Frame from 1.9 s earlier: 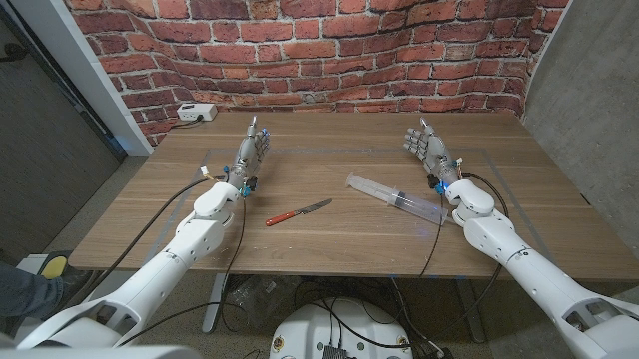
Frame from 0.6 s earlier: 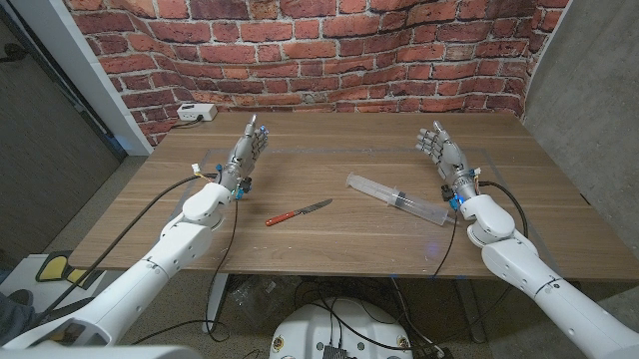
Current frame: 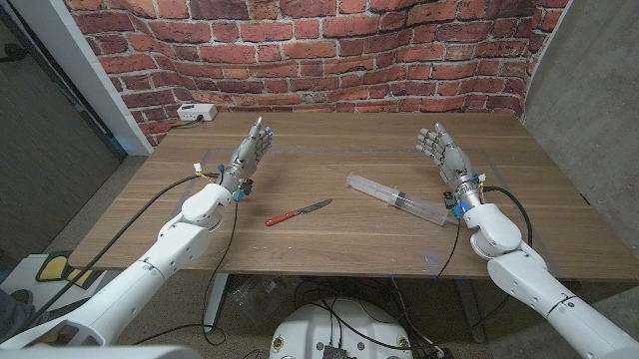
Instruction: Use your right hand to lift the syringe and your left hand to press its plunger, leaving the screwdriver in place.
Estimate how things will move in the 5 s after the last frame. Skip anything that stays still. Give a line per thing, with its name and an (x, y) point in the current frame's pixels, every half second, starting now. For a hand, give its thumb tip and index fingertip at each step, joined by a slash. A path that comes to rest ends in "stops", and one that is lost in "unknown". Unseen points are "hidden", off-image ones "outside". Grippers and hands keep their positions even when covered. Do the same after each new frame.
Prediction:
right robot hand: (438, 124)/(421, 131) (434, 126)/(419, 131) (430, 136)/(420, 139) (427, 144)/(427, 141) (424, 152)/(433, 143) (417, 159)/(432, 145) (410, 167)/(429, 149) (407, 177)/(425, 158) (403, 186)/(423, 166) (399, 195)/(421, 175) (398, 202)/(420, 181)

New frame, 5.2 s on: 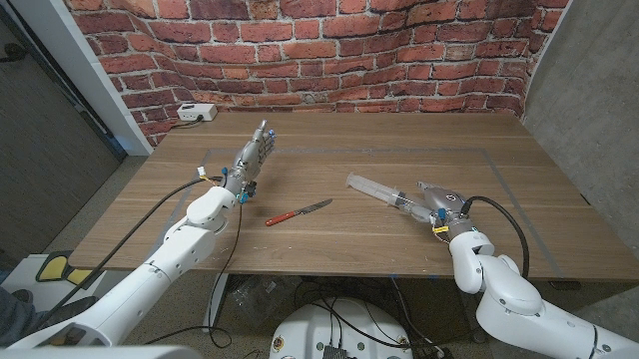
large clear plastic syringe: (400, 199) (400, 199) (400, 199) (401, 198) (402, 196) (399, 195) (396, 188) (393, 178) (389, 169) (386, 162) (383, 158)
left robot hand: (265, 121)/(273, 131) (263, 124)/(271, 134) (261, 126)/(270, 136) (259, 127)/(268, 137) (256, 127)/(266, 137) (255, 125)/(265, 135) (255, 122)/(265, 133) (257, 118)/(266, 129) (259, 110)/(268, 119) (262, 105)/(271, 112) (270, 103)/(278, 109)
right robot hand: (398, 204)/(419, 183) (401, 210)/(417, 187) (405, 213)/(417, 191) (406, 213)/(416, 191) (406, 210)/(415, 188) (404, 210)/(412, 187) (402, 204)/(410, 182) (398, 193)/(407, 173) (393, 184)/(403, 164) (390, 178)/(400, 157) (387, 175)/(396, 154)

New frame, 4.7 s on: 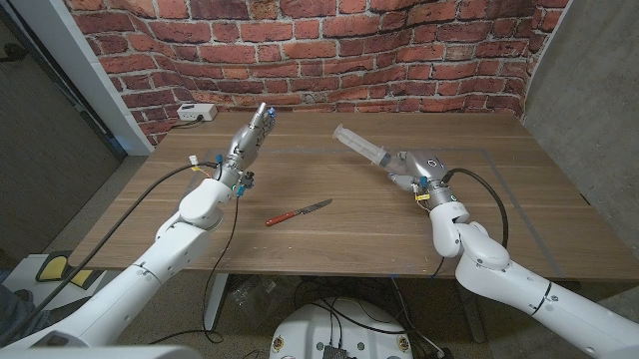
large clear plastic syringe: (385, 160) (381, 158) (378, 156) (373, 154) (370, 153) (367, 151) (366, 150) stops
left robot hand: (264, 104)/(273, 110) (274, 103)/(282, 109) (284, 103)/(291, 108) (293, 103)/(300, 108) (303, 104)/(307, 109) (311, 105)/(315, 110) (315, 104)/(318, 110) (318, 104)/(321, 110) (323, 104)/(326, 110) (328, 105)/(331, 110) (333, 107)/(336, 112)
right robot hand: (389, 176)/(398, 155) (386, 174)/(395, 153) (382, 173)/(392, 151) (378, 171)/(388, 150) (375, 168)/(384, 147) (373, 167)/(381, 146) (371, 165)/(379, 144) (369, 164)/(377, 142) (368, 161)/(376, 139) (367, 159)/(375, 136) (366, 157)/(374, 134)

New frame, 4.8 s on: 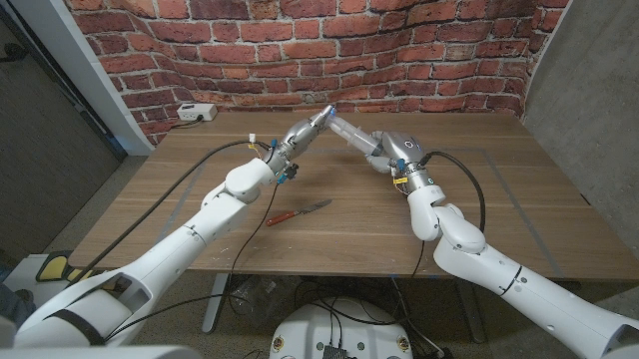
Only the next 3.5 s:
large clear plastic syringe: (367, 146) (369, 146) (371, 146) (372, 146) (371, 146) (371, 147) (380, 144) (386, 142)
left robot hand: (330, 106)/(333, 111) (336, 109)/(339, 114) (341, 112)/(345, 116) (345, 115)/(349, 119) (345, 114)/(349, 119) (342, 117)/(346, 121) (324, 113)/(329, 118) (310, 110)/(316, 116)
right robot hand: (366, 158)/(374, 135) (365, 156)/(373, 133) (363, 154)/(371, 132) (361, 153)/(369, 131) (360, 153)/(368, 131) (362, 154)/(369, 132) (371, 151)/(379, 128) (378, 149)/(387, 126)

